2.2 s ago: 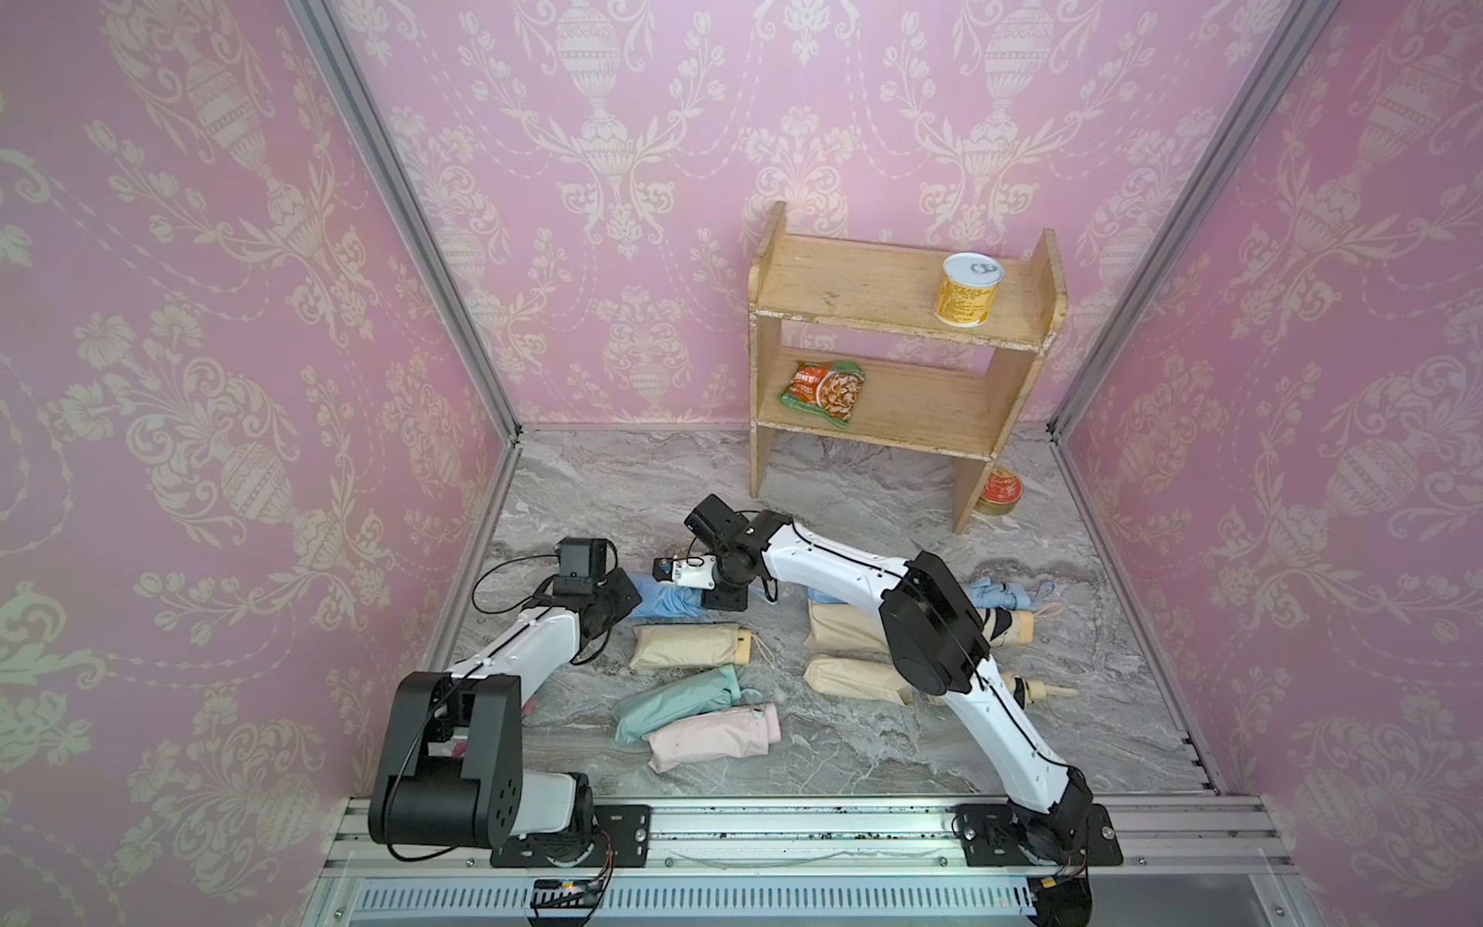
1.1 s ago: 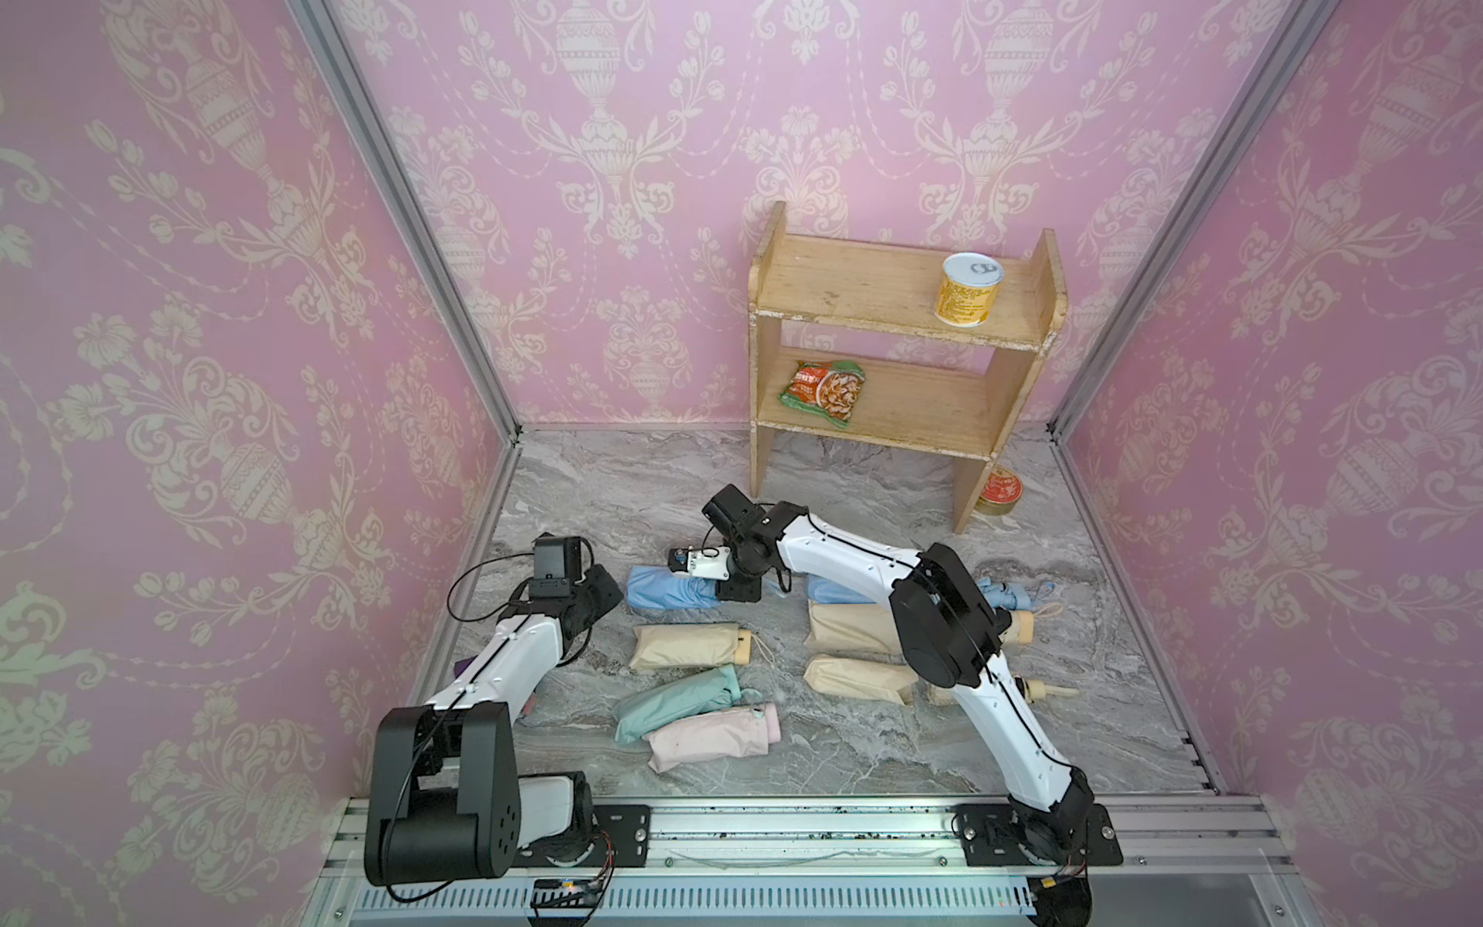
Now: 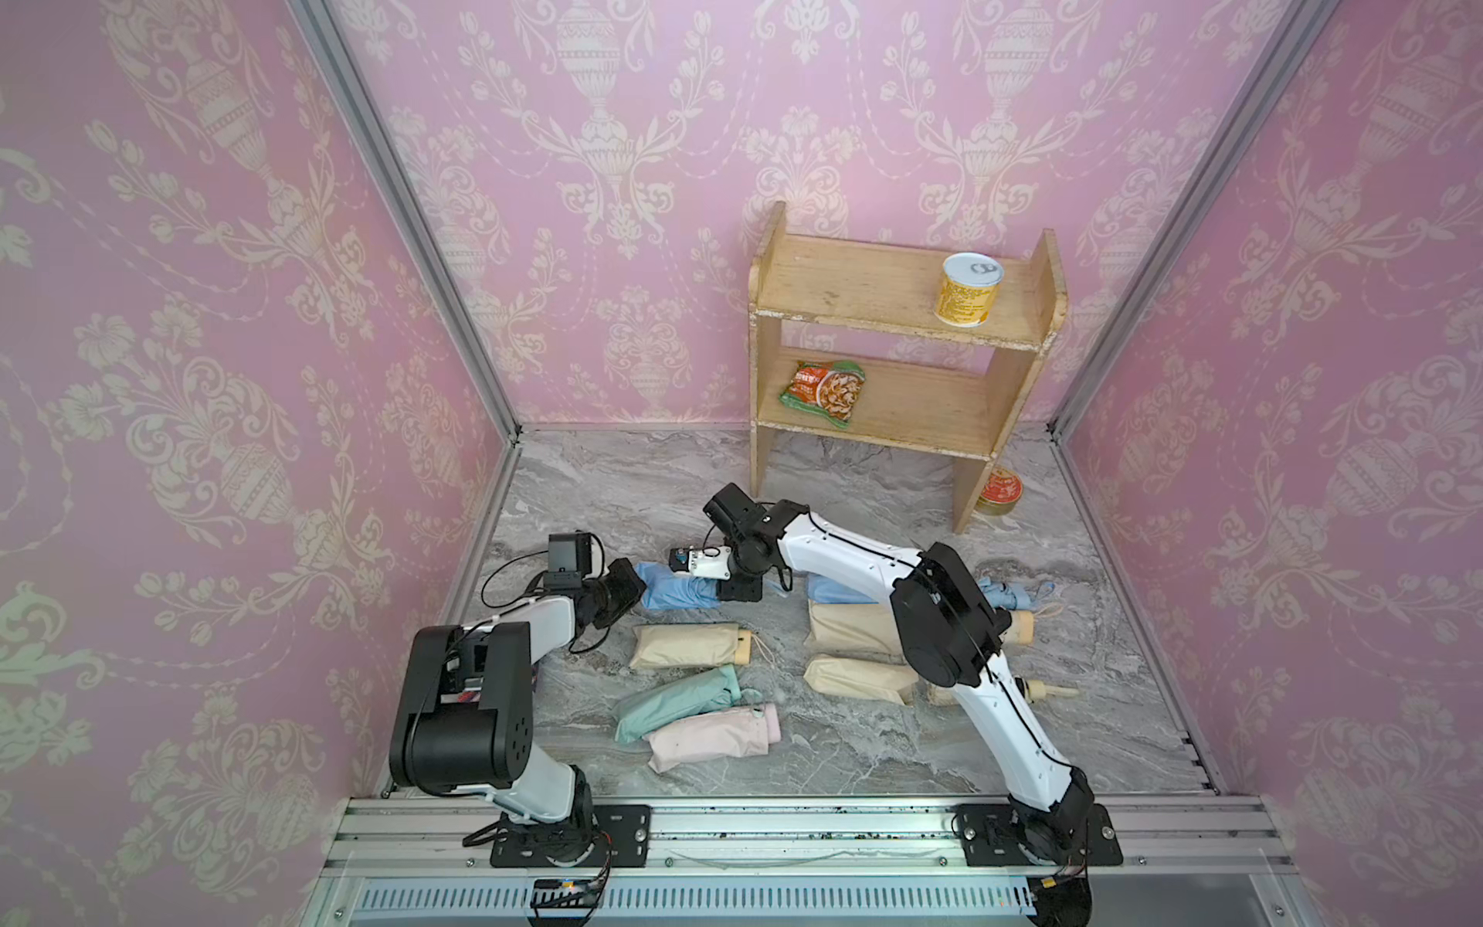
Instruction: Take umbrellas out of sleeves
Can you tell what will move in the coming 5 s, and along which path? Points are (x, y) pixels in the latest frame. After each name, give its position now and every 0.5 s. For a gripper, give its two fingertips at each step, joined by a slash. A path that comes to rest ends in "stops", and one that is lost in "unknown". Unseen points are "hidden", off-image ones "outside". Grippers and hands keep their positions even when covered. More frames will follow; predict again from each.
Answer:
blue umbrella sleeve: (674, 589) (673, 587) (671, 585) (669, 584) (665, 586) (661, 588) (647, 587) (624, 581) stops
robot's left gripper: (644, 584)/(644, 584) (634, 582)/(635, 582) (630, 580)/(630, 580) (627, 582)/(628, 582) (618, 586)/(618, 586) (613, 579)/(613, 579) (595, 575)/(595, 575) (574, 570)/(574, 570) (556, 569)/(583, 552) (589, 588)/(622, 565) (622, 612)/(657, 592)
robot's right gripper: (723, 596)/(724, 575) (720, 596)/(720, 575) (721, 594)/(721, 572) (721, 594)/(722, 573) (737, 598)/(737, 569) (733, 590)/(734, 568) (734, 590)/(735, 567) (748, 580)/(750, 558) (749, 582)/(752, 556) (745, 582)/(750, 546) (748, 633)/(752, 581)

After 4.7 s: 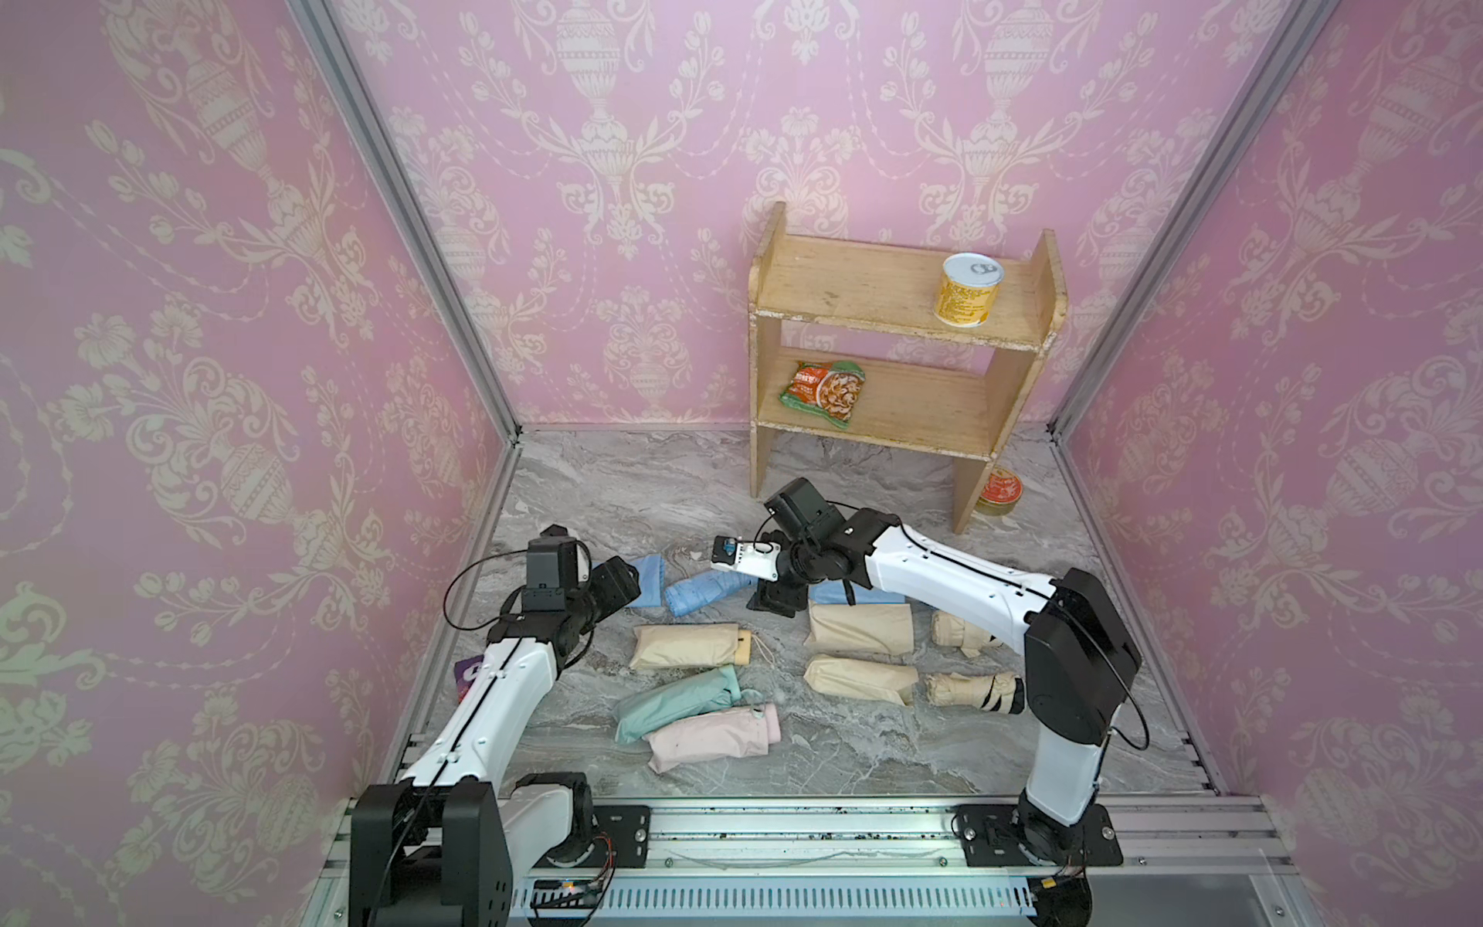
robot's left gripper: (603, 594)/(637, 572) (624, 629)/(659, 610) (625, 646)/(656, 630) (632, 651)/(654, 641) (650, 640)/(652, 639) (646, 636)/(646, 636) (640, 636)/(640, 636) (631, 634)/(631, 634) (621, 627)/(622, 627) stops
robot's right gripper: (750, 605)/(754, 564) (747, 648)/(750, 595) (747, 669)/(747, 618) (743, 668)/(743, 622) (738, 661)/(739, 623) (733, 654)/(734, 622) (731, 655)/(731, 623) (727, 655)/(727, 624) (720, 652)/(721, 620) stops

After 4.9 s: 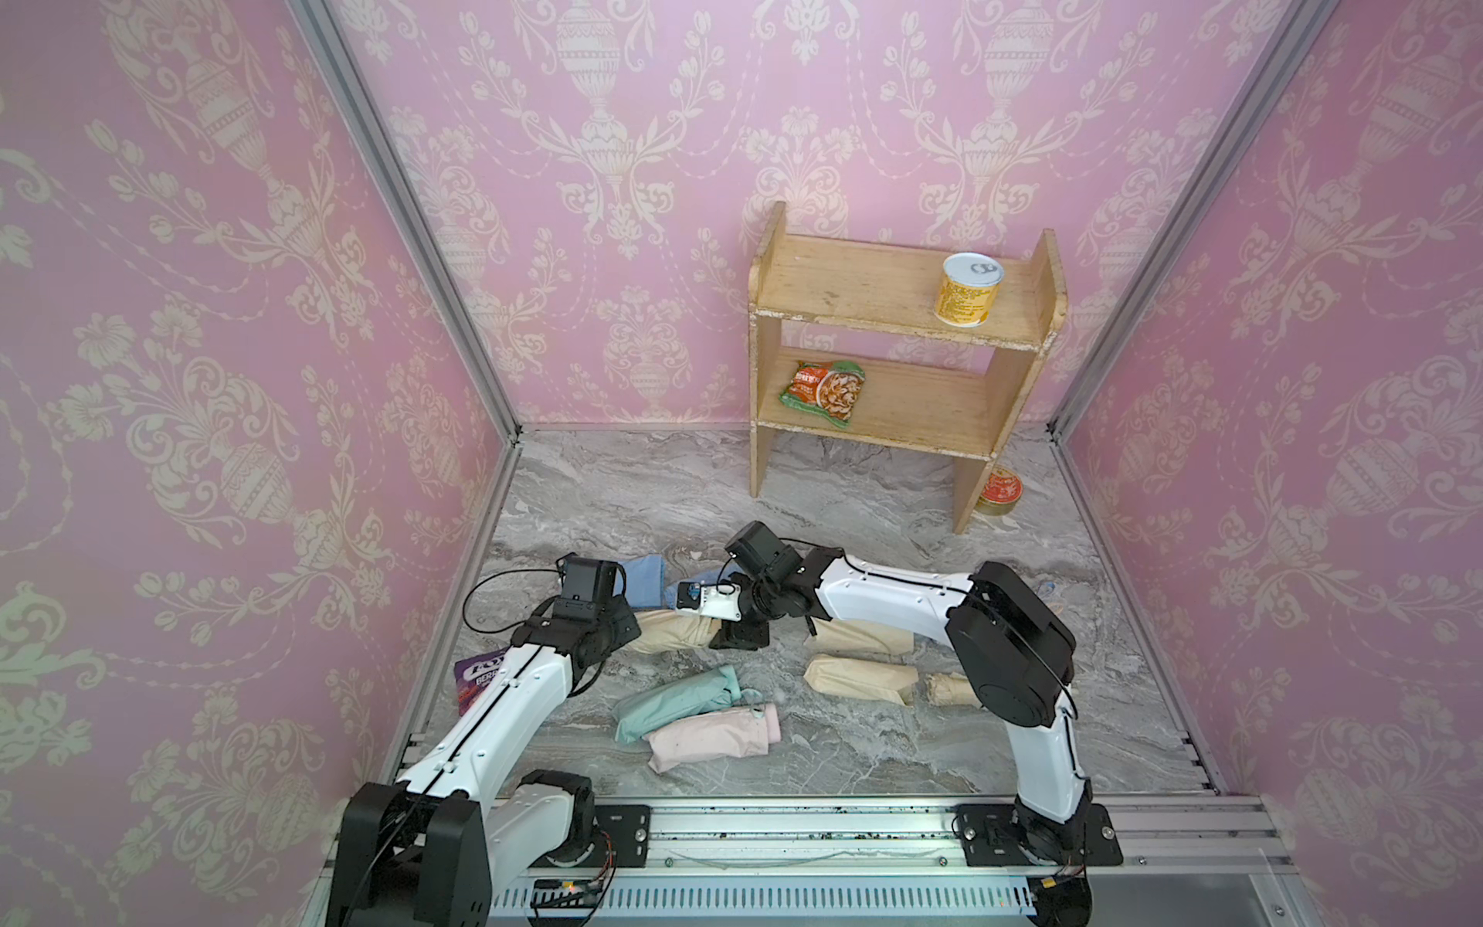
beige umbrella sleeve: (677, 630) (679, 633) (683, 633) (687, 633) (691, 633) (692, 632) (691, 631) (679, 629) (660, 626) (632, 624) (609, 623)
robot's left gripper: (612, 624)/(612, 624) (608, 624)/(614, 621) (602, 636)/(628, 619) (625, 642)/(648, 625) (637, 651)/(651, 639) (650, 639)/(650, 638) (639, 633)/(639, 633) (616, 627)/(616, 627) (598, 621)/(599, 621) (577, 620)/(577, 620) (558, 619)/(558, 618)
robot's right gripper: (714, 642)/(714, 610) (724, 643)/(724, 612) (741, 647)/(742, 617) (745, 650)/(747, 612) (752, 647)/(754, 610) stops

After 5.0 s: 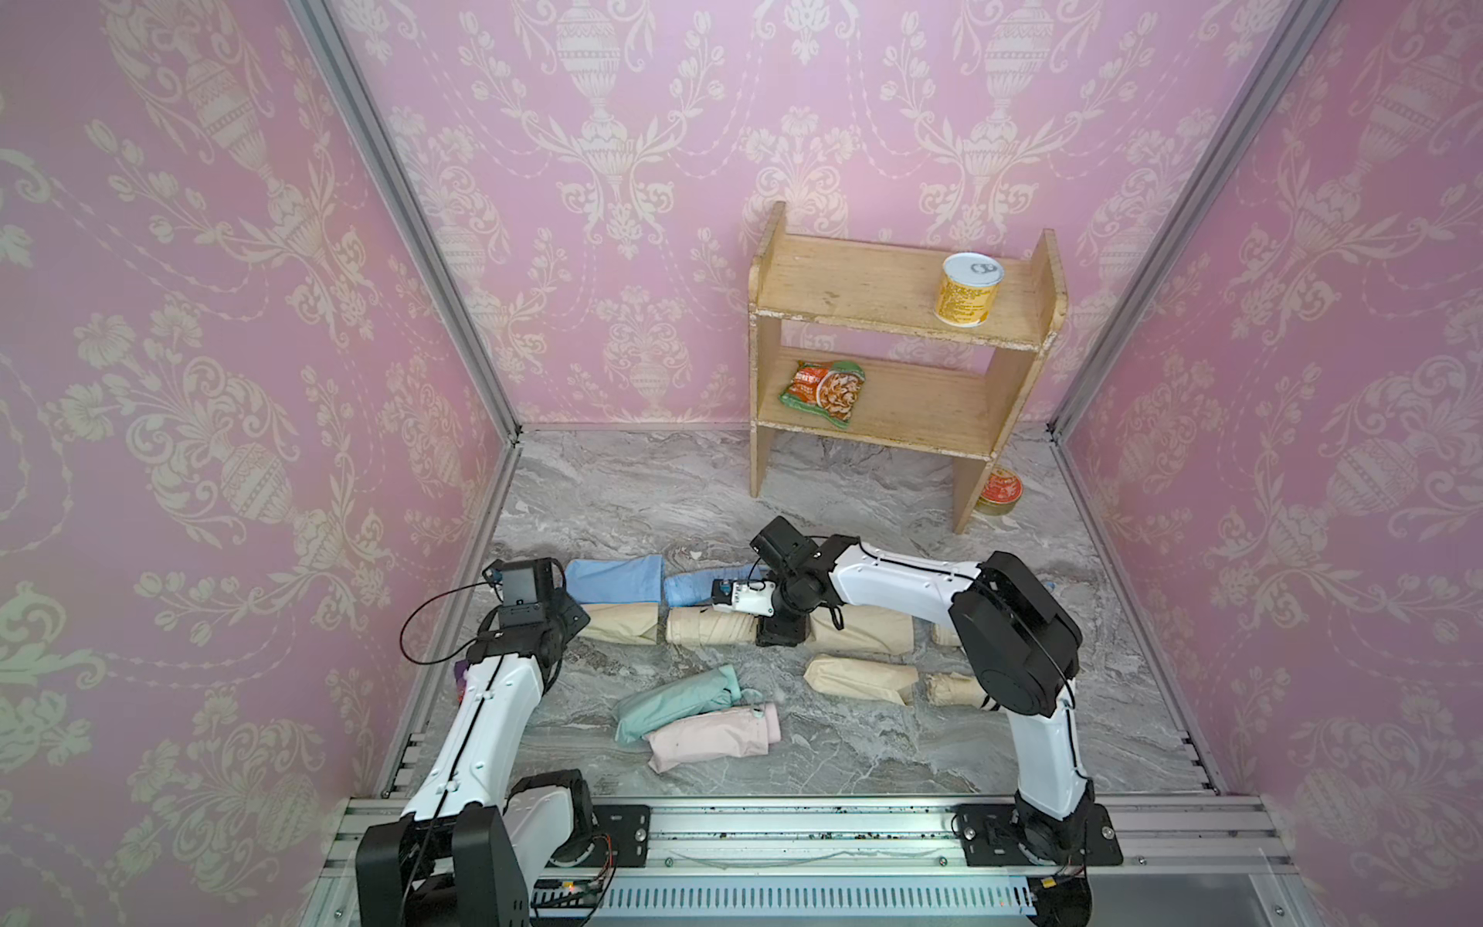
robot's left gripper: (558, 619)/(558, 618) (540, 628)/(558, 611) (564, 607)/(596, 580) (603, 666)/(641, 647) (609, 719)/(645, 702) (617, 732)/(637, 721) (630, 708)/(631, 708) (630, 686)/(631, 686) stops
robot's right gripper: (760, 641)/(763, 611) (763, 642)/(766, 605) (748, 625)/(752, 564) (765, 619)/(784, 552) (784, 602)/(816, 551) (778, 653)/(793, 593) (764, 685)/(768, 630) (740, 695)/(740, 643) (728, 703)/(730, 654) (728, 710)/(731, 663) (732, 697)/(735, 664)

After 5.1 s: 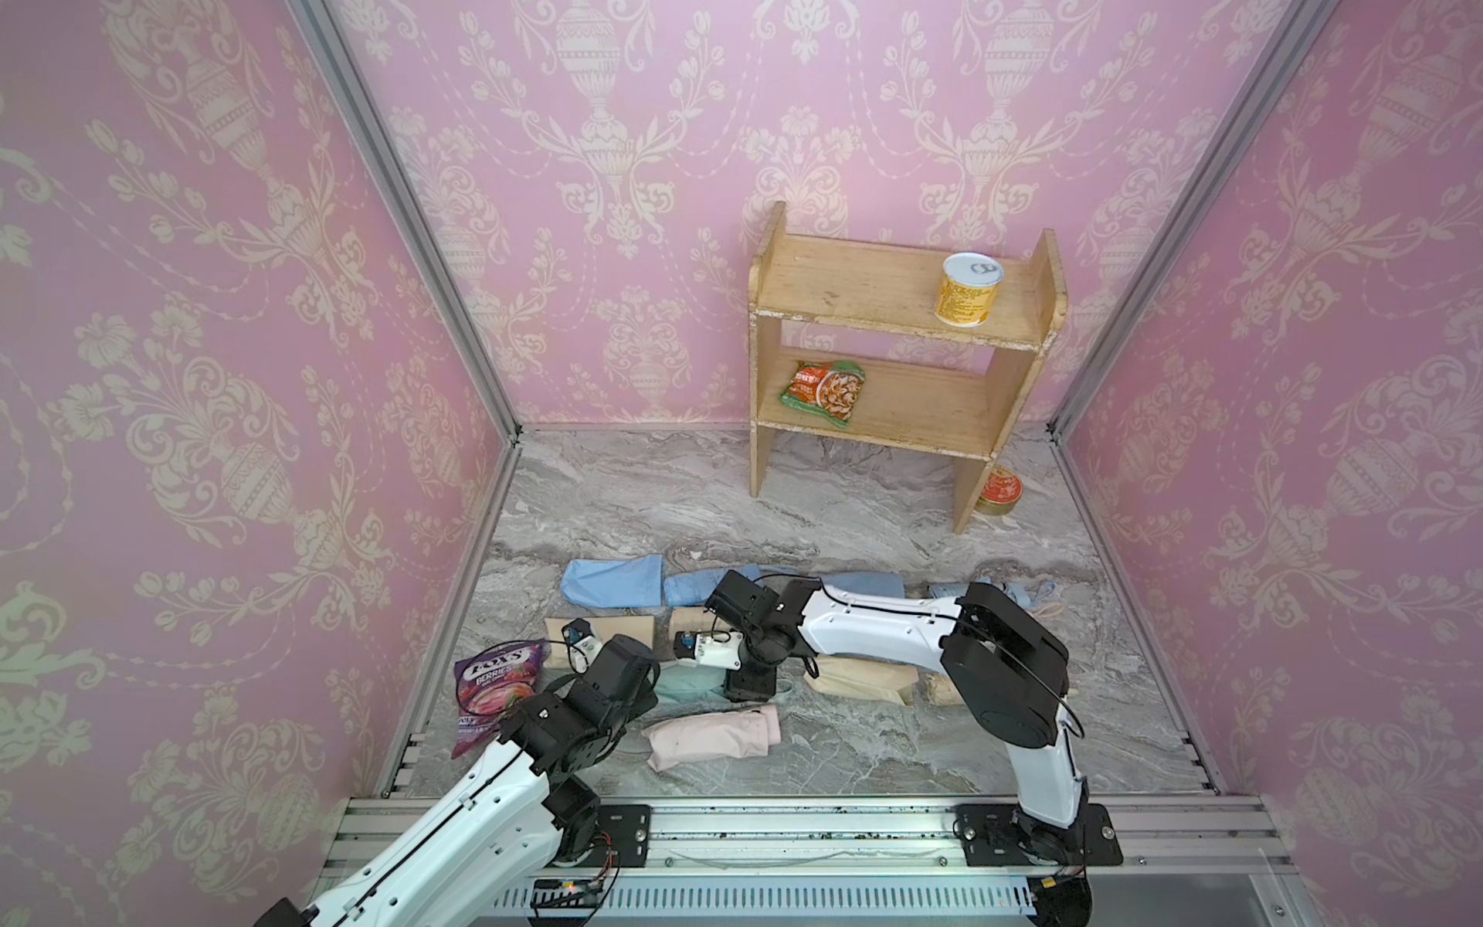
green umbrella sleeve: (681, 688) (672, 679) (667, 672) (660, 669) (649, 665) (633, 663) (619, 663) (615, 664) (605, 674) (602, 686) (602, 691)
green folded umbrella: hidden hidden (686, 672) (690, 669) (693, 665) (700, 663) (709, 660) stops
robot's left gripper: (630, 684)/(630, 684) (610, 677)/(610, 676) (606, 674)/(607, 673) (595, 672)/(596, 671) (579, 673)/(580, 672) (568, 675)/(568, 674) (561, 676)/(563, 674) (555, 679)/(563, 672) (526, 668)/(575, 627) (552, 669)/(601, 627) (595, 716)/(636, 682)
robot's right gripper: (732, 696)/(735, 663) (729, 691)/(732, 658) (731, 685)/(734, 651) (735, 682)/(738, 649) (741, 680)/(744, 647) (751, 677)/(754, 644) (761, 674)/(764, 641) (767, 676)/(770, 639) (759, 667)/(766, 606) (759, 676)/(763, 606) (773, 711)/(773, 641)

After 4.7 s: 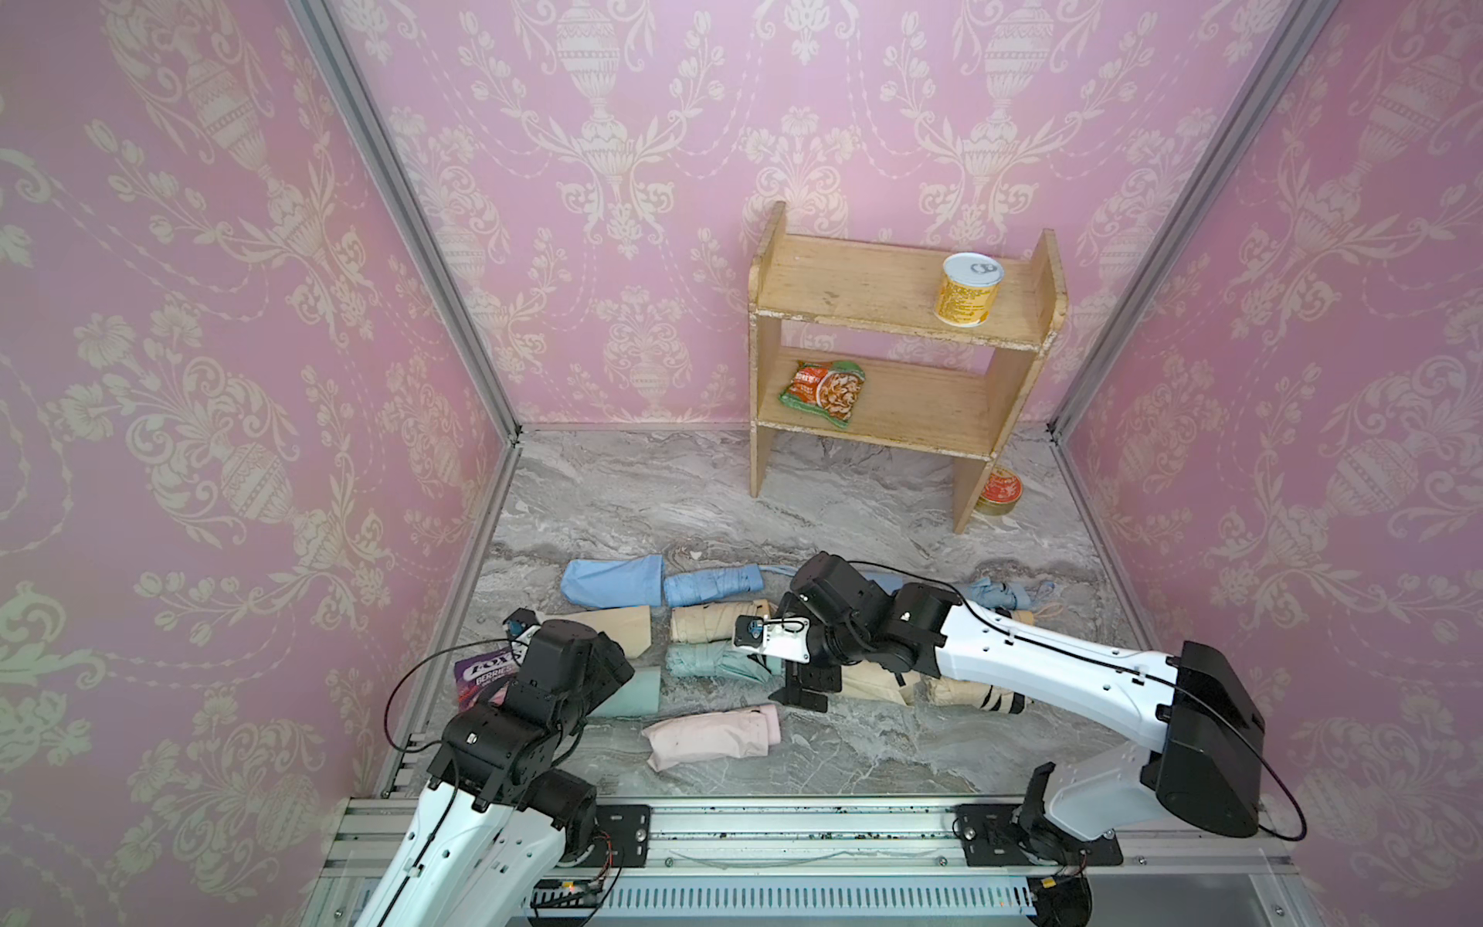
pink umbrella sleeve: (709, 737) (709, 737) (709, 737) (709, 737) (704, 737) (698, 737) (695, 737) (684, 736) (669, 733) (656, 731) (647, 730)
robot's left gripper: (574, 688)/(620, 650) (607, 729)/(643, 699) (631, 736)/(660, 708) (647, 733)/(659, 721) (643, 722)/(644, 721) (641, 722)/(642, 721) (640, 721)/(640, 721) (627, 718)/(628, 718) (616, 711)/(616, 711) (599, 705)/(599, 704) (587, 700)/(587, 699)
robot's right gripper: (771, 696)/(773, 626) (772, 714)/(771, 644) (767, 724)/(767, 657) (766, 725)/(766, 659) (768, 746)/(765, 682) (773, 761)/(768, 702) (765, 752)/(761, 709) stops

